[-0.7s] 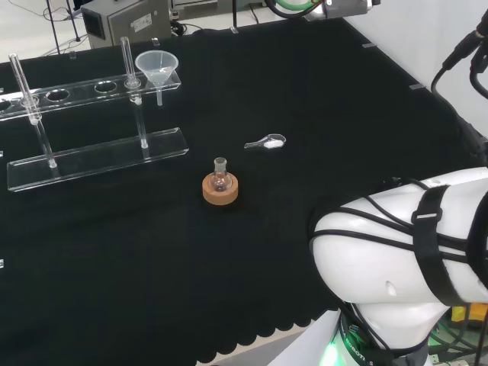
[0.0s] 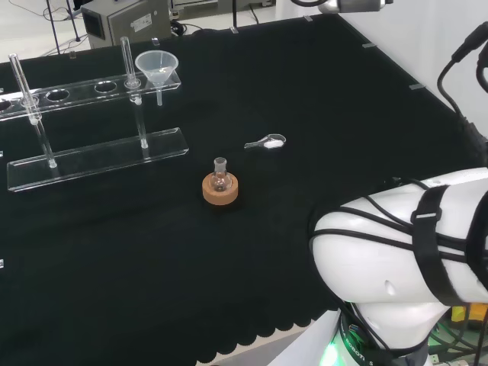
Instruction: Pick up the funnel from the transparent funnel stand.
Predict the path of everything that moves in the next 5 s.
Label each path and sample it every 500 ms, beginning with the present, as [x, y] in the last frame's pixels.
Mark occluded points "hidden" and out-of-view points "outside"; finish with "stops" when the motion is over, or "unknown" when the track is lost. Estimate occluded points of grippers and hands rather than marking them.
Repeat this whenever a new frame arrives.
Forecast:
robot's hand: outside outside outside outside [203, 6] [178, 17] [161, 30] [145, 44] [140, 50] [138, 52] [138, 56]

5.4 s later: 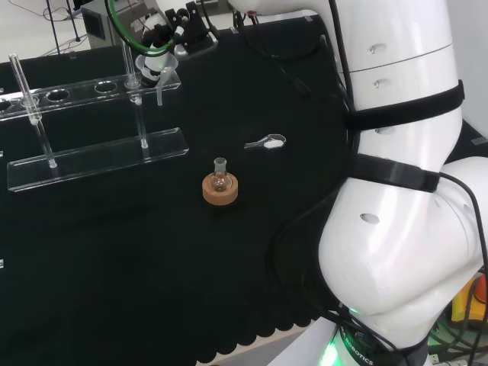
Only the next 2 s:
translucent plastic funnel: [158, 72] [158, 72] [157, 70] [153, 41] [157, 12]
robot's hand: [140, 58] [139, 61] [146, 60] [145, 41] [148, 6]

